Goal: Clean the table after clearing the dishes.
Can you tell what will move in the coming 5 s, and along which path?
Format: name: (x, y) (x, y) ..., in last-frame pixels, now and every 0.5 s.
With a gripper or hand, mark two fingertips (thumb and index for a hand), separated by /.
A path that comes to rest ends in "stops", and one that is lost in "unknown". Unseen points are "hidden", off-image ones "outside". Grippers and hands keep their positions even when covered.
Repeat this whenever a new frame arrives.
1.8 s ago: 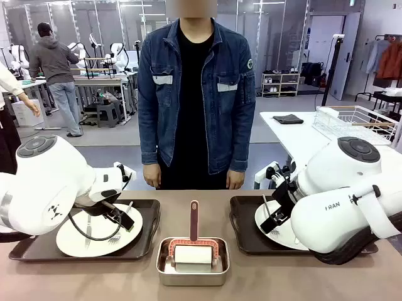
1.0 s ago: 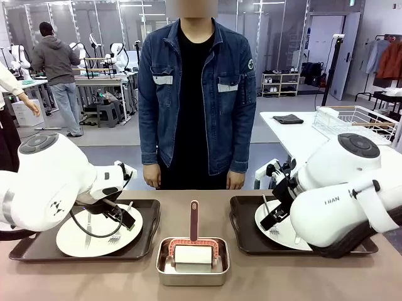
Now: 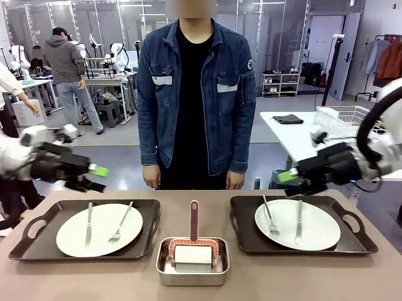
dark brown tray: (90, 230) (90, 230) (90, 230) (90, 230) (90, 230) (90, 230) (142, 202) (195, 173) (248, 146) (286, 136) (296, 134)
white plate: (99, 230) (99, 230) (99, 230) (99, 230) (99, 230) (99, 230) (149, 200) (199, 169) (248, 142) (280, 131) (291, 131)
silver knife: (89, 226) (89, 226) (89, 226) (89, 226) (89, 226) (89, 226) (138, 198) (187, 171) (247, 145) (280, 134) (292, 133)
silver fork: (121, 224) (121, 224) (121, 224) (121, 224) (121, 224) (121, 224) (164, 194) (208, 164) (250, 139) (278, 129) (288, 128)
hand on the left: (160, 185)/(156, 188) (160, 185)/(156, 189) (161, 185)/(158, 189) (160, 184)/(158, 188) (85, 180)/(73, 184) (31, 215)/(24, 223) (92, 194)/(89, 204) (153, 173)/(154, 186) (241, 147)/(245, 158) (295, 140)/(294, 147) (307, 138)/(307, 145)
hand on the right: (227, 186)/(231, 189) (227, 186)/(231, 190) (229, 186)/(233, 190) (231, 187)/(235, 191) (181, 184)/(180, 192) (156, 206)/(161, 224) (191, 176)/(193, 191) (225, 145)/(225, 157) (246, 121)/(244, 131) (268, 114)/(265, 120) outside
robot's left gripper: (109, 177)/(107, 189) (23, 175)/(31, 198) outside outside outside outside outside outside outside (64, 159)/(54, 177) (155, 168)/(141, 169)
robot's right gripper: (284, 195)/(278, 180) (369, 204)/(375, 177) outside stops

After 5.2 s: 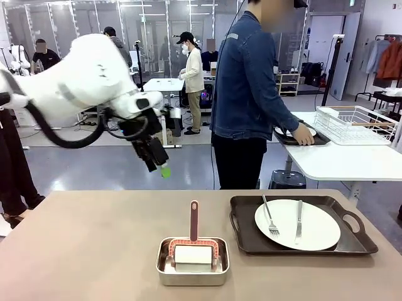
pink lint roller: (193, 242) (193, 242) (193, 242) (193, 242) (193, 242) (193, 242) (193, 242) (193, 234) (192, 224) (191, 214) (133, 169)
silver knife: (296, 133) (298, 134) (298, 134) (295, 130) (283, 117) (284, 117) (281, 114) (295, 113) (312, 112) (330, 112) (330, 112)
silver fork: (293, 128) (295, 129) (295, 129) (295, 129) (295, 129) (295, 129) (295, 129) (295, 129) (294, 129) (294, 129) (284, 113)
dark grey cloth: (288, 119) (288, 119) (285, 119) (282, 114) (292, 97) (296, 102) (290, 91) (287, 93) (285, 98) (283, 104) (287, 100)
hand on the left: (312, 138)/(312, 144) (308, 134)/(308, 141) (302, 128)/(298, 132) (300, 125)/(296, 131) (298, 107)/(294, 113) (293, 106)/(290, 112) (285, 104)/(282, 111) (286, 110)/(283, 116) (290, 118)/(286, 124) (293, 127)/(290, 131) (301, 108)/(297, 114)
hand on the right: outside (288, 114)/(286, 117) outside outside (287, 90)/(288, 95) (288, 95)/(290, 101) (284, 88)/(287, 92) outside outside outside outside
robot's left gripper: (167, 176)/(155, 171) (182, 201)/(179, 191) (183, 205)/(181, 194) (179, 196)/(179, 184) (184, 209)/(188, 197) (194, 218)/(198, 207) (195, 225)/(197, 218) (195, 224)/(196, 220) (195, 223)/(195, 222) (190, 192)/(188, 191) (121, 153)/(116, 154)

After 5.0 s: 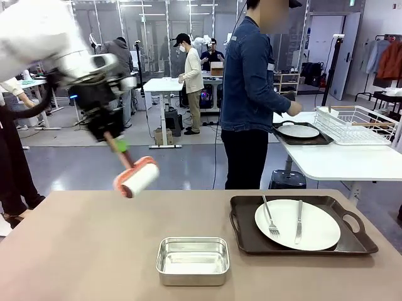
pink lint roller: (133, 169) (106, 208) (115, 209) (124, 211) (131, 216) (130, 228) (107, 228) (64, 226) (16, 216) (5, 205) (5, 204)
white plate: (298, 131) (298, 131) (298, 131) (298, 131) (298, 131) (298, 131) (298, 131) (298, 130) (296, 121) (299, 121) (295, 117)
silver fork: (284, 113) (290, 108) (291, 107) (292, 107) (307, 96) (323, 103) (328, 110) stops
dark grey cloth: (287, 100) (299, 107) (298, 106) (297, 105) (289, 102) (281, 103) (280, 105) (285, 105) (294, 105) (291, 105) (301, 107)
hand on the left: (301, 108)/(297, 114) (295, 105)/(291, 111) (296, 104)/(292, 110) (297, 102)/(292, 109) (307, 96)/(304, 102) (324, 97)/(323, 104) (319, 118)/(317, 125) (307, 129)/(305, 137) (300, 119)/(298, 125) (302, 116)/(299, 121) (297, 111)/(294, 117)
robot's left gripper: (121, 153)/(116, 154) (93, 193)/(88, 197) (92, 186)/(86, 190) (109, 197)/(104, 201) (119, 204)/(115, 208) (117, 221)/(114, 225) (99, 220)/(96, 224) (49, 216)/(46, 220) outside outside outside

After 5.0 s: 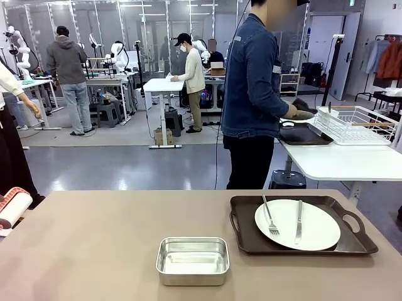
pink lint roller: (5, 204) (6, 201) (93, 181) (171, 210) (183, 225) (187, 233) (188, 238) (189, 243) stops
white plate: (295, 117) (300, 118) (319, 113) (359, 92) (362, 109) (365, 113) (367, 114) stops
dark grey cloth: (301, 107) (296, 105) (290, 115) (285, 112) hidden hidden hidden (286, 119) stops
hand on the left: (297, 111)/(294, 117) (300, 114)/(296, 119) (322, 105)/(320, 113) (365, 78)/(362, 90) (372, 90)/(374, 98) (334, 112)/(337, 117) (285, 135)/(289, 139) (245, 154)/(250, 157) (244, 155)/(249, 158) (231, 158)/(236, 161) (174, 171)/(173, 176)
hand on the right: outside (287, 98)/(291, 102) outside outside outside outside outside (278, 113)/(280, 117) outside outside (240, 160)/(239, 166)
robot's left gripper: outside outside (79, 163)/(77, 162) (168, 191)/(168, 188) (182, 207)/(183, 204) (188, 218)/(189, 214) (186, 225)/(188, 218) (185, 222)/(187, 212) (183, 217)/(186, 204) (185, 219)/(187, 206) (185, 212)/(186, 201)

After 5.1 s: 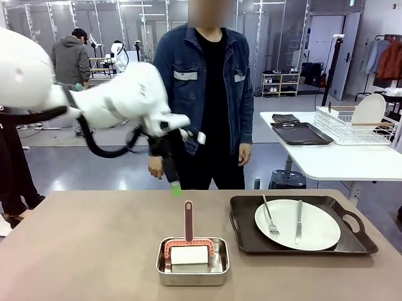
dark brown tray: (299, 225) (299, 225) (299, 225) (299, 225) (299, 225) (299, 225) (294, 210) (286, 186) (277, 162) (279, 140) (291, 130)
white plate: (298, 224) (298, 224) (298, 224) (298, 224) (298, 224) (298, 224) (293, 209) (286, 184) (278, 159) (280, 137) (289, 127)
silver knife: (299, 223) (299, 223) (299, 223) (299, 223) (299, 223) (299, 223) (294, 208) (286, 184) (277, 160) (278, 140) hidden
silver fork: (270, 218) (270, 218) (270, 218) (270, 218) (270, 218) (270, 218) (268, 205) (265, 183) (261, 162) (266, 143) hidden
hand on the left: (162, 174)/(160, 179) (174, 178)/(172, 182) (188, 185)/(185, 189) (183, 187)/(180, 191) (190, 183)/(187, 187) (215, 191)/(214, 202) (229, 189)/(230, 204) (238, 173)/(240, 187) (246, 156)/(251, 171) (269, 135)/(273, 148) (286, 127)/(285, 136)
hand on the right: (240, 160)/(239, 166) (250, 173)/(251, 177) (263, 184)/(265, 189) (259, 186)/(263, 191) (277, 185)/(284, 189) (332, 189)/(341, 198) (340, 178)/(350, 191) (313, 155)/(323, 168) (286, 132)/(297, 144) (273, 117)/(277, 125) (275, 110)/(274, 117)
robot's left gripper: (181, 202)/(182, 193) (129, 163)/(126, 166) (24, 173)/(23, 187) outside stops
robot's right gripper: outside outside outside outside outside outside outside outside outside (380, 175)/(380, 147) (265, 161)/(249, 146)

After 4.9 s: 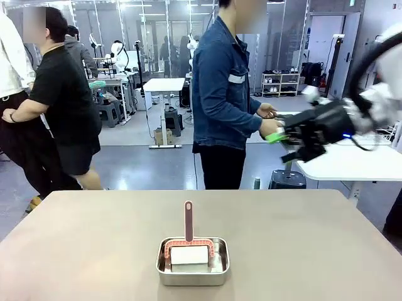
dark brown tray: (289, 129) (300, 132) stops
white plate: (288, 127) (295, 129) (300, 130) stops
hand on the left: (281, 125)/(281, 135) (305, 134)/(304, 139) (312, 137)/(308, 144) (307, 137)/(305, 144) (298, 131)/(295, 137) (306, 130)/(300, 135) (299, 128)/(294, 132) outside outside outside outside
hand on the right: (275, 110)/(274, 117) outside outside (289, 115)/(286, 118) (281, 114)/(280, 118) outside outside outside outside outside outside
robot's right gripper: (279, 162)/(266, 142) (228, 165)/(211, 164) (193, 181)/(182, 187) (194, 185)/(189, 195) (195, 186)/(189, 195) (188, 188)/(187, 199) (206, 195)/(208, 203) (202, 199)/(205, 207) (203, 200)/(205, 208) (203, 199)/(205, 207) (201, 202)/(203, 210)

